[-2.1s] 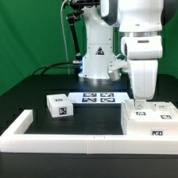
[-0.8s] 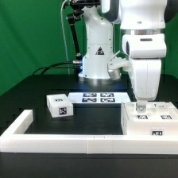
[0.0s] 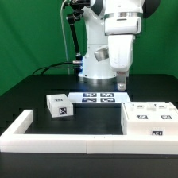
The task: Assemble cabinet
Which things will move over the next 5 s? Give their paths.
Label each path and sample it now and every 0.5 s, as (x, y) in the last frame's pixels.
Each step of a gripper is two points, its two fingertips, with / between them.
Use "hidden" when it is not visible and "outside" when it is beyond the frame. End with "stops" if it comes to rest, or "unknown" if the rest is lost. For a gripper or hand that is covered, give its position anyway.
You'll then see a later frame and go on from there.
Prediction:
white cabinet door with handle: (141, 112) (141, 112) (141, 112) (141, 112) (141, 112) (141, 112) (141, 112) (141, 112) (140, 112) (139, 111) (137, 110)
gripper: (124, 90)/(125, 85) (118, 92)/(123, 87) (114, 92)/(128, 87) (121, 92)/(148, 88) (124, 94)/(155, 90) (131, 100)/(162, 97) (126, 107)/(157, 104) (128, 109)/(159, 107) (128, 120)/(159, 118) (127, 121)/(154, 119) (137, 120)/(145, 120)

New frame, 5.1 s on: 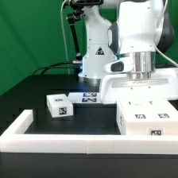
white cabinet body: (149, 118) (150, 116) (150, 113) (151, 108) (153, 106) (154, 105) (155, 104) (154, 104) (153, 107) (152, 109) (150, 110)
white cabinet door with handle: (137, 110) (138, 109) (139, 105) (139, 101) (141, 101) (143, 100) (143, 100) (143, 101) (141, 106) (140, 111) (139, 113)
gripper: (139, 120)/(142, 120) (141, 120)/(141, 120) (142, 108)/(142, 107) (145, 91)/(146, 91) (147, 87)/(148, 87) (149, 80)/(150, 80) (151, 75)/(151, 74) (150, 73)/(151, 73) (152, 71)/(153, 71) (147, 73)/(147, 73) (150, 72)/(150, 72)

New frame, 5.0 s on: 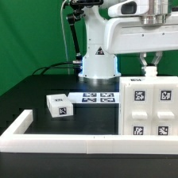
white cabinet top block: (60, 105) (60, 105) (60, 105) (60, 105) (60, 105) (60, 105) (60, 105) (60, 105) (61, 105) (65, 102) (83, 88)
gripper: (150, 72)/(150, 72) (141, 73)/(159, 71) (97, 86)/(126, 83) (67, 92)/(97, 89) (67, 94)/(96, 91) (42, 98)/(70, 93) (43, 101)/(70, 97) (47, 105)/(73, 100) (48, 108)/(70, 104) (50, 108)/(68, 105) (61, 97)/(79, 94)

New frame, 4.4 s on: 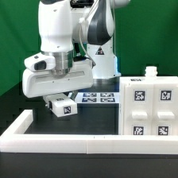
white cabinet body: (150, 110) (150, 110) (150, 110) (150, 110) (150, 110) (150, 110) (150, 110) (150, 110) (151, 110) (153, 111) (155, 111)
white cabinet door with handle: (139, 113) (139, 113) (139, 113) (139, 113) (139, 113) (139, 113) (139, 113) (139, 113) (140, 114) (142, 115) (144, 114)
white cabinet top block: (61, 105) (79, 91) (97, 77) (113, 71) (122, 62) (133, 57) (145, 53) (153, 53) (155, 56) (156, 58) (159, 62)
gripper: (50, 108)/(68, 105) (58, 100)/(76, 96) (79, 84)/(98, 81) (100, 73)/(120, 70) (105, 68)/(125, 65) (125, 55)/(146, 52) (129, 54)/(149, 52) (141, 56)/(163, 53) (140, 59)/(162, 56) (143, 65)/(165, 62) (146, 67)/(168, 64)

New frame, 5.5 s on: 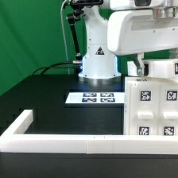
white cabinet top block: (160, 69) (160, 69) (160, 69) (160, 68) (161, 68) (159, 68) (157, 69) stops
gripper: (146, 75)/(168, 71) (141, 76)/(172, 71) (138, 71)/(170, 66) (140, 71)/(172, 66) (145, 71)/(172, 67) (146, 72)/(168, 68) (143, 72)/(169, 70) (143, 71)/(170, 70) (148, 70)/(172, 71) (151, 70)/(168, 72) (155, 70)/(164, 73)

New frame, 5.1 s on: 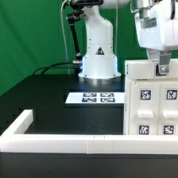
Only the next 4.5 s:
gripper: (156, 70)/(164, 73) (156, 64)/(170, 66) (160, 53)/(176, 52) (156, 57)/outside (152, 59)/outside (151, 60)/outside (152, 58)/outside (159, 60)/(168, 56) (161, 66)/(158, 60) (156, 70)/(155, 65)

